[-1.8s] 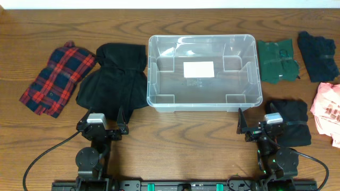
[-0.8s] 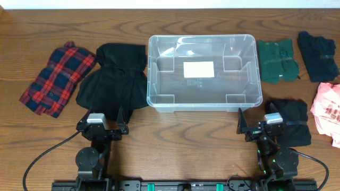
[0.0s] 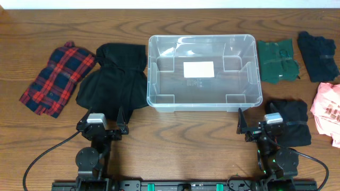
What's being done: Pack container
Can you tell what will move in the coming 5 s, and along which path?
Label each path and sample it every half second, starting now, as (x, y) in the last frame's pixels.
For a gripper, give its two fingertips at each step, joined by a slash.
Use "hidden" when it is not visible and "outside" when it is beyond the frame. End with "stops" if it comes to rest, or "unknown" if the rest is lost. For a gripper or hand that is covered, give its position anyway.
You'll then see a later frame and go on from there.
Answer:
robot's left gripper: (92, 108)/(120, 107) (92, 108)/(120, 107) (92, 108)/(120, 107) (93, 108)/(120, 107) (91, 108)/(118, 104) (89, 102)/(118, 97) (62, 70)/(90, 61) (84, 79)/(105, 74) (91, 86)/(110, 81) (97, 86)/(107, 83) (101, 84)/(102, 84)
robot's right gripper: (240, 108)/(269, 104) (240, 108)/(269, 104) (240, 109)/(269, 104) (241, 108)/(270, 104) (250, 99)/(281, 100) (259, 81)/(291, 84) (274, 76)/(306, 83) (274, 79)/(305, 87) (272, 80)/(303, 87) stops

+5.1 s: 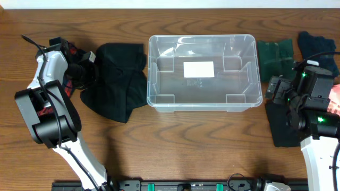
large black garment: (116, 82) (96, 73) (105, 48) (165, 63) (191, 73) (195, 79) stops
robot's left gripper: (101, 84)/(102, 84) (90, 72)/(91, 72) (87, 44)/(88, 44) (157, 62)/(157, 62) (182, 65)/(182, 66) (191, 71)/(191, 72) (190, 69)/(192, 81) (166, 38)/(181, 64) (52, 50)/(84, 50) (59, 76)/(83, 82) (63, 80)/(69, 82)

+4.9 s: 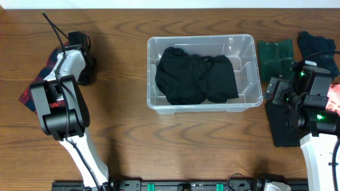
red plaid garment: (57, 80) (55, 82) (65, 40) (129, 28) (165, 30) (192, 49) (208, 66) (211, 68) (208, 69) (203, 72) (200, 73)
robot's left gripper: (59, 78)/(75, 82) (64, 80)/(65, 80) (66, 49)/(69, 49) (135, 39)/(137, 39) (162, 31)/(165, 31) (175, 66)/(177, 68) (183, 63)/(183, 66) (194, 72)/(194, 74) (192, 69)/(192, 74) (185, 48)/(196, 74) (77, 43)/(111, 45)
robot's right gripper: (271, 82)/(301, 89) (271, 82)/(301, 89) (271, 82)/(301, 89) (271, 82)/(301, 89) (271, 82)/(301, 89) (271, 82)/(301, 89) (271, 82)/(301, 90) (271, 82)/(301, 90) (271, 82)/(301, 90) (271, 83)/(301, 90) (267, 70)/(270, 70)

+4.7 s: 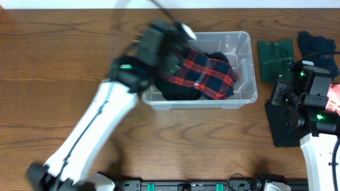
green folded garment: (277, 61) (277, 61) (277, 61) (277, 61) (277, 61) (277, 61) (277, 61) (276, 61) (268, 53) (239, 34) (226, 55)
robot's left gripper: (148, 29)/(170, 52) (67, 55)/(100, 52) (73, 62)/(104, 57) stops
robot's right gripper: (277, 84)/(288, 86) (239, 60)/(241, 60) (197, 73)/(198, 72) (193, 76)/(201, 72) (265, 38)/(292, 39) (280, 65)/(303, 70) (276, 67)/(298, 71) (281, 67)/(282, 67) (300, 41)/(302, 41) (241, 39)/(243, 39) (231, 57)/(235, 56)

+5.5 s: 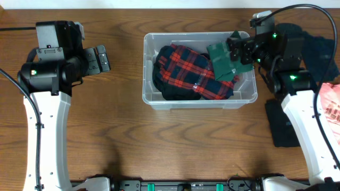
small black folded garment: (288, 123) (288, 123) (288, 123) (288, 123) (289, 122) (290, 120) (290, 118) (292, 115) (293, 110) (291, 105) (281, 93)
robot's right gripper: (229, 39)/(256, 33) (226, 61)/(226, 61) (225, 45)/(238, 41) (290, 83)/(315, 90) (289, 115)/(309, 128) (290, 117)/(309, 129) (291, 113)/(311, 126) (293, 111)/(312, 124) (292, 107)/(305, 118) (293, 106)/(294, 107) (281, 95)/(282, 96)

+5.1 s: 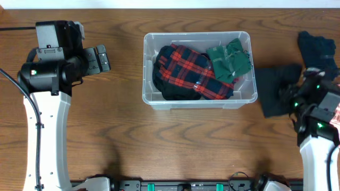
green folded garment: (229, 60) (229, 60) (229, 61) (228, 62) (228, 59) (227, 50) stops
small black folded garment: (278, 90) (246, 66) (230, 75) (230, 77) (230, 74) (231, 64) stops
pink garment: (328, 113) (328, 113) (328, 113) (328, 113) (328, 113) (328, 113) (328, 113) (328, 113) (329, 111) (327, 102) (314, 79)
navy folded garment: (318, 57) (318, 57) (318, 57) (318, 57) (318, 57) (318, 57) (318, 57) (318, 57) (318, 57) (317, 55) (312, 48)
robot's right gripper: (285, 83)/(287, 83) (258, 54)/(260, 54) (236, 75)/(239, 75) (237, 49)/(240, 49) (223, 80)/(223, 80) (226, 70)/(226, 70) (256, 47)/(272, 49) (326, 103)/outside (316, 110)/(339, 126) (329, 116)/(330, 116) (311, 55)/(312, 56)

